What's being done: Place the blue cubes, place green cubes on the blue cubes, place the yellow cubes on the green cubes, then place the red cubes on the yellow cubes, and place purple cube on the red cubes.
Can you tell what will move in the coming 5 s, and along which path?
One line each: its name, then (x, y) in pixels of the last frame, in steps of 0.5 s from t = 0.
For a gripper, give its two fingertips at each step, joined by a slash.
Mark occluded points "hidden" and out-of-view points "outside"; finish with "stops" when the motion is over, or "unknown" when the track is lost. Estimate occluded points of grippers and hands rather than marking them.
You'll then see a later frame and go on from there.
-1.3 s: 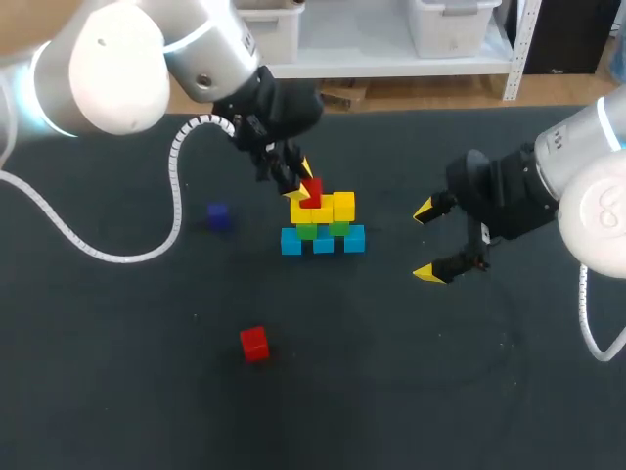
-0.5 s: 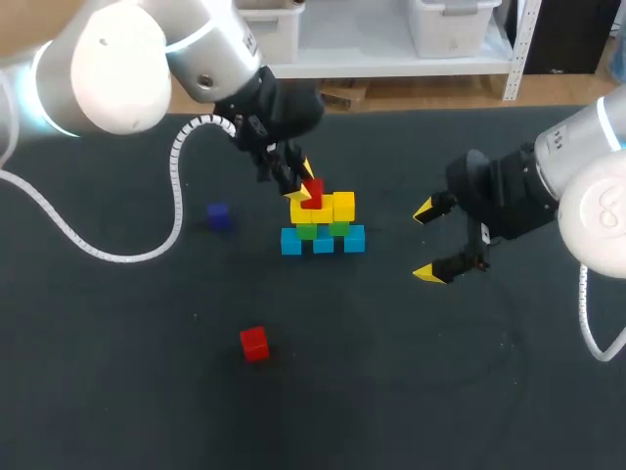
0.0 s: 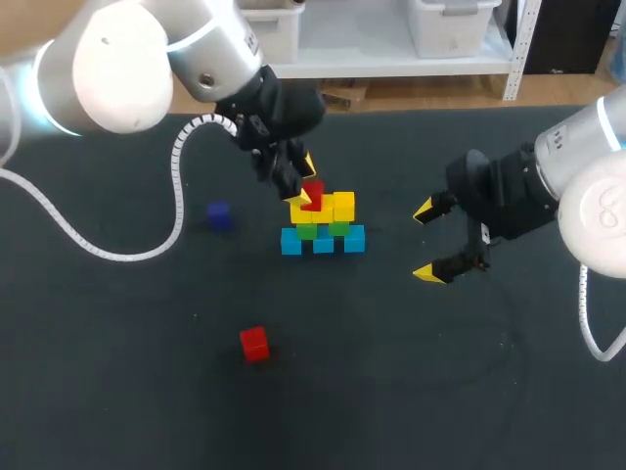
robot's left gripper: (309, 176)/(305, 199) (315, 171)/(309, 202) (324, 169)/(318, 201) (327, 168)/(322, 200) (326, 166)/(321, 198) (328, 165)/(323, 197) (328, 159)/(322, 194) (309, 140)/(298, 188) (251, 145)/(236, 199) (180, 165)/(163, 223) (162, 168)/(147, 229)
robot's right gripper: (420, 273)/(420, 221) (420, 273)/(420, 221) (420, 273)/(420, 221) (420, 273)/(420, 221) (420, 273)/(420, 221) (420, 273)/(420, 221) (420, 273)/(420, 221) (420, 273)/(420, 221) (420, 273)/(420, 221) (420, 273)/(420, 221) (412, 285)/(408, 230)

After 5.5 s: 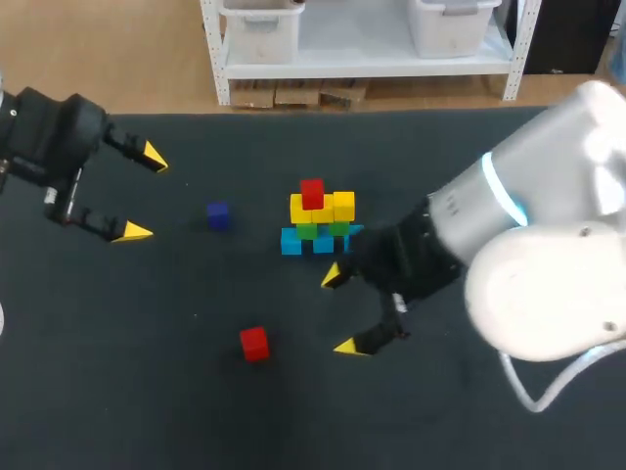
red cube: (254, 344) (254, 344) (254, 344) (255, 343) (277, 327) (324, 284) (374, 230) (365, 201) (348, 193) (341, 190) (337, 189)
robot's right gripper: (343, 347)/(330, 287) (282, 354)/(271, 300) (270, 360)/(259, 309) (259, 354)/(253, 326) (270, 334)/(265, 316) (342, 296)/(341, 276) (398, 229)/(397, 208) (364, 204)/(363, 184) (350, 197)/(349, 180) (343, 194)/(341, 178) (341, 193)/(339, 176)

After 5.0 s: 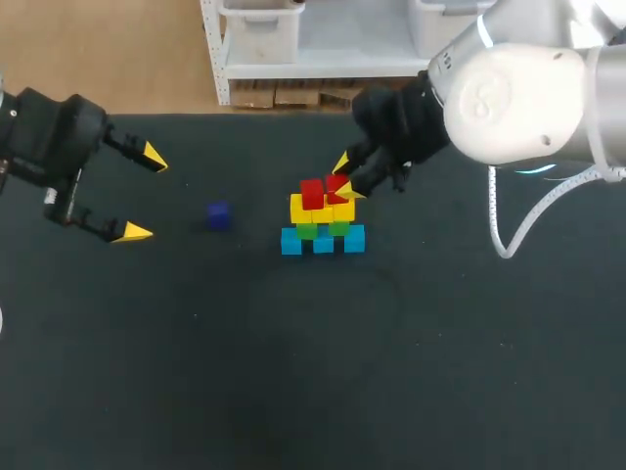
robot's right gripper: (341, 193)/(339, 176) (339, 194)/(337, 178) (339, 193)/(337, 177) (337, 194)/(335, 177) (337, 193)/(335, 177) (336, 194)/(334, 178) (337, 203)/(333, 170) (345, 199)/(342, 152) (394, 203)/(395, 156) (423, 216)/(426, 168) (424, 216)/(427, 168)

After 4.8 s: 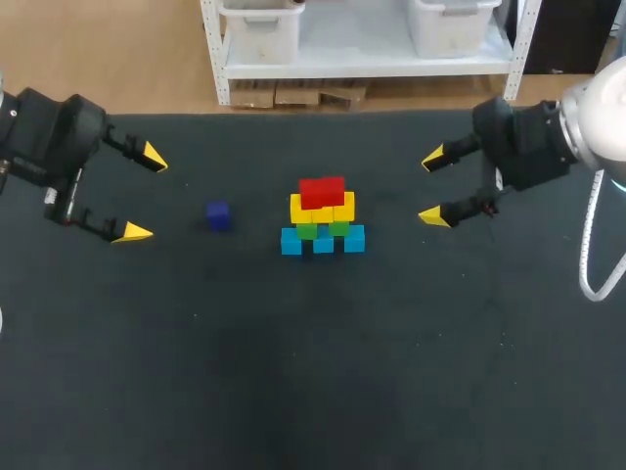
purple cube: (218, 216) (218, 216) (218, 216) (218, 216) (218, 216) (218, 216) (218, 216) (218, 215) (219, 203) (225, 173) (262, 153)
robot's left gripper: (162, 169)/(147, 231) (181, 180)/(167, 239) (199, 176)/(188, 229) (196, 183)/(187, 234) (199, 192)/(195, 241) (210, 186)/(207, 230) (213, 187)/(210, 228) (216, 199)/(215, 219) (218, 193)/(217, 207) (219, 157)/(217, 173) (261, 136)/(260, 152)

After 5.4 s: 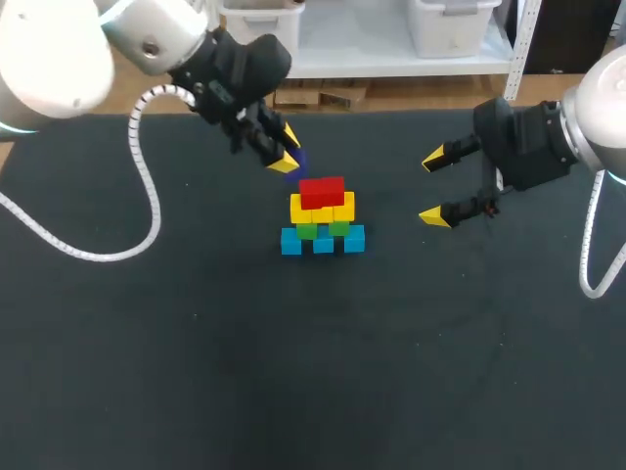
purple cube: (294, 164) (326, 175) (327, 174) (323, 174) (321, 177) stops
robot's left gripper: (293, 149)/(292, 164) (325, 161)/(323, 176) (324, 157)/(323, 172) (322, 161)/(321, 176) (320, 162)/(320, 177) (320, 163)/(319, 178) (323, 162)/(322, 177) (322, 162)/(321, 177) (321, 162)/(321, 177) (321, 160)/(320, 179) (324, 138)/(320, 183)

